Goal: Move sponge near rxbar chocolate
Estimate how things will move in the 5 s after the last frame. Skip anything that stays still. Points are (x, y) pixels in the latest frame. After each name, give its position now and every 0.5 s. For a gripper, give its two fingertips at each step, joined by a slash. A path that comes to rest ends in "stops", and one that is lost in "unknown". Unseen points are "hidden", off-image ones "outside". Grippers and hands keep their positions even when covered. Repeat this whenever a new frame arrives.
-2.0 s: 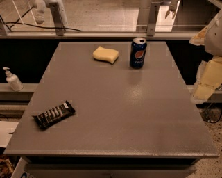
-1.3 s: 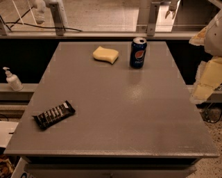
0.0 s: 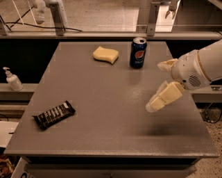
robot gripper: (148, 109)/(159, 65) (139, 102)/(153, 62) (130, 94)/(147, 58) (114, 89)/(134, 57) (106, 84)/(129, 56) (103, 79)/(125, 54) (99, 73)/(122, 50) (99, 71)/(121, 49) (100, 69)/(122, 48) (101, 66)/(120, 48) (102, 63)/(113, 51)

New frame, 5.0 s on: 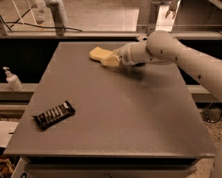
yellow sponge: (102, 55) (102, 56) (102, 61) (101, 70) (100, 83) (88, 104) (75, 126) stops
robot gripper: (102, 63)/(113, 51) (105, 62)/(113, 52) (106, 67)/(113, 56) (107, 76)/(113, 65) (107, 89)/(112, 75) (97, 109)/(99, 92) (86, 129)/(86, 110) (86, 130)/(85, 111) (85, 131)/(84, 110) (89, 134)/(87, 106) (103, 140)/(100, 97)

